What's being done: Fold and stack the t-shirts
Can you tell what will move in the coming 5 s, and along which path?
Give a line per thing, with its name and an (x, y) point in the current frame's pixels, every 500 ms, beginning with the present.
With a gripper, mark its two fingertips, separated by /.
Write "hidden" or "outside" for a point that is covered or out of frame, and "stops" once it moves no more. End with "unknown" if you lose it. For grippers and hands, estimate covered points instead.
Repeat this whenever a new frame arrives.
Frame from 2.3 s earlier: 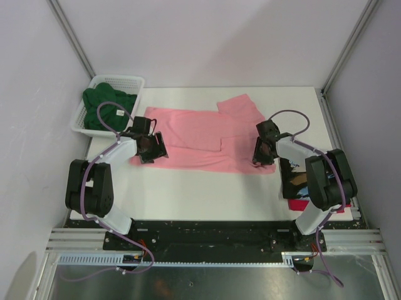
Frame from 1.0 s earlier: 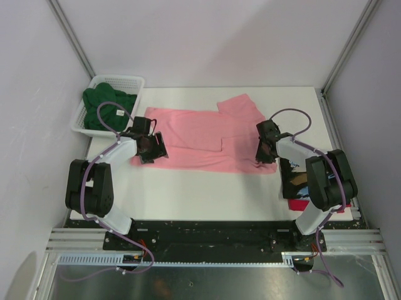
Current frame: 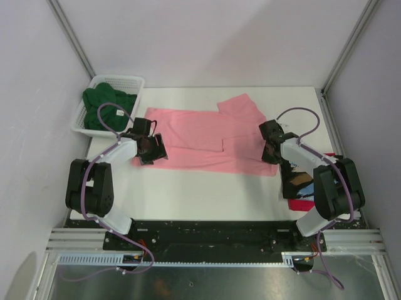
pink t-shirt: (209, 138) (209, 138) (209, 138) (209, 138) (209, 138) (209, 138) (208, 138) (207, 139) (206, 147) (205, 161) (206, 167)
robot's left gripper: (154, 163)/(167, 158) (154, 163)/(167, 158) (148, 163)/(160, 157) (130, 164)/(140, 157) (128, 167)/(135, 161) (131, 167)/(134, 164) (130, 165)/(130, 165) (130, 165)/(130, 165) (126, 174)/(126, 174) (122, 190)/(122, 190) (117, 181)/(127, 169)
robot's right gripper: (271, 162)/(271, 162) (268, 164)/(274, 165) (260, 166)/(263, 167) (261, 165)/(268, 168) (260, 160)/(268, 163) (263, 168)/(271, 171) (269, 175)/(278, 179) (267, 174)/(273, 177) (274, 178)/(274, 178) (277, 198)/(277, 198) (271, 184)/(283, 195)

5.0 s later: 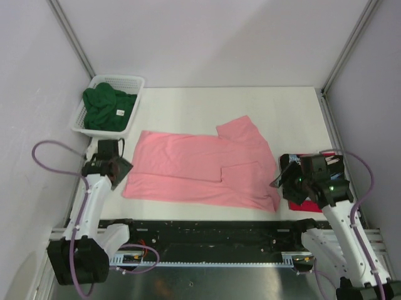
robot's left gripper: (117, 182)/(127, 170) (141, 133)/(149, 129) (142, 126)/(147, 123) (142, 128)/(147, 126) (143, 131)/(148, 128) (147, 131)/(147, 131) (144, 128)/(144, 128) (141, 125)/(142, 125) (141, 131)/(147, 128) (145, 131)/(150, 128) (147, 130)/(148, 130)
robot's right gripper: (271, 185)/(283, 196) (253, 144)/(265, 150) (250, 134)/(261, 140) (248, 138)/(259, 143) (250, 139)/(260, 144) (250, 140)/(260, 145) (250, 138)/(261, 143) (251, 125)/(262, 129) (247, 123)/(259, 126) stops

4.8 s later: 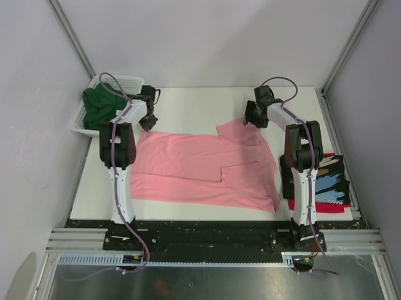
pink t-shirt: (206, 167) (206, 167) (206, 167) (206, 167) (206, 167) (206, 167) (206, 167) (206, 167) (205, 168) (204, 173) (204, 178)
robot's left gripper: (147, 130)/(148, 130) (145, 132)/(149, 130) (142, 134)/(146, 132) (143, 135)/(143, 135) (142, 128)/(142, 128) (143, 129)/(143, 129) (143, 128)/(143, 128) (144, 129)/(144, 129) (144, 129)/(144, 129) (141, 137)/(141, 137) (138, 154)/(138, 154)
robot's right gripper: (246, 125)/(257, 127) (246, 125)/(257, 127) (245, 125)/(257, 127) (246, 124)/(257, 127) (246, 124)/(257, 127) (247, 124)/(258, 127) (249, 123)/(257, 125) (253, 129)/(254, 129) (259, 129)/(259, 129) (264, 147)/(264, 147) (266, 167)/(266, 167)

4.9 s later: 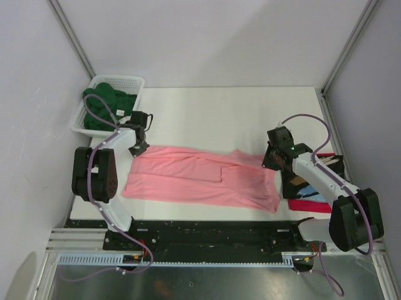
robot's left gripper: (138, 154)/(138, 154) (136, 150)/(136, 150) (134, 154)/(134, 154) (135, 146)/(135, 146) (134, 151)/(134, 151) (134, 156)/(134, 156) (132, 159)/(132, 159) (130, 169)/(135, 165) (171, 145)/(179, 143) (229, 159)/(236, 160) (235, 160)/(242, 162)
robot's right gripper: (266, 166)/(266, 166) (270, 166)/(270, 166) (270, 174)/(270, 174) (270, 145)/(270, 145) (268, 157)/(268, 157) (271, 177)/(271, 177) (270, 177)/(270, 177) (265, 179)/(272, 182) (268, 166)/(275, 169) (268, 172)/(275, 175) (268, 175)/(275, 178)

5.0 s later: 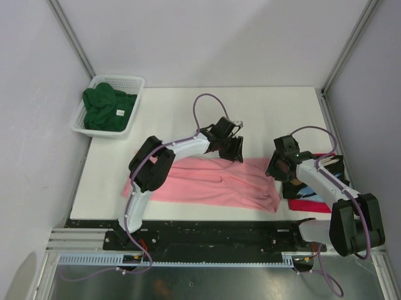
robot's left gripper: (235, 160)/(242, 161) (239, 162)/(239, 162) (237, 164)/(237, 164) (235, 167)/(235, 167) (232, 171)/(232, 171) (231, 176)/(231, 176) (229, 182)/(229, 182) (229, 182)/(229, 182) (229, 181)/(229, 181) (226, 185)/(226, 185) (218, 182)/(225, 184)
robot's right gripper: (268, 175)/(275, 178) (268, 174)/(275, 178) (267, 175)/(273, 178) (266, 176)/(269, 177) (268, 175)/(268, 176) (265, 176)/(270, 178) (262, 175)/(267, 177) (260, 176)/(262, 177) (264, 176)/(264, 176) (265, 196)/(265, 196) (263, 202)/(268, 205)

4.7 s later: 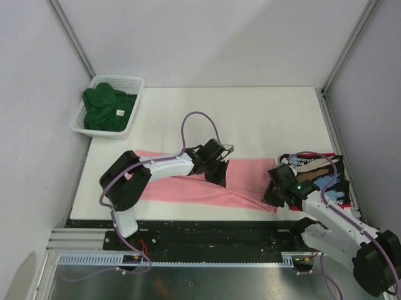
pink t-shirt: (203, 181) (203, 181) (203, 181) (203, 181) (202, 181) (202, 181) (202, 181) (202, 181) (202, 181) (199, 173) (200, 151)
robot's left gripper: (225, 186)/(225, 186) (200, 162)/(207, 163) (141, 163)/(146, 160) (131, 167)/(137, 164) (133, 168)/(135, 167) (128, 168)/(128, 168) (126, 160)/(133, 156) (147, 153)/(155, 150) (149, 154)/(157, 151) (151, 154)/(159, 151) (168, 163)/(175, 162)
robot's right gripper: (263, 201)/(263, 201) (262, 193)/(267, 196) (254, 191)/(259, 193) (252, 195)/(258, 198) (251, 195)/(256, 197) (253, 195)/(258, 197) (255, 196)/(263, 201) (258, 206)/(265, 214) (256, 201)/(262, 209) (251, 179)/(255, 184) (248, 117)/(256, 122)

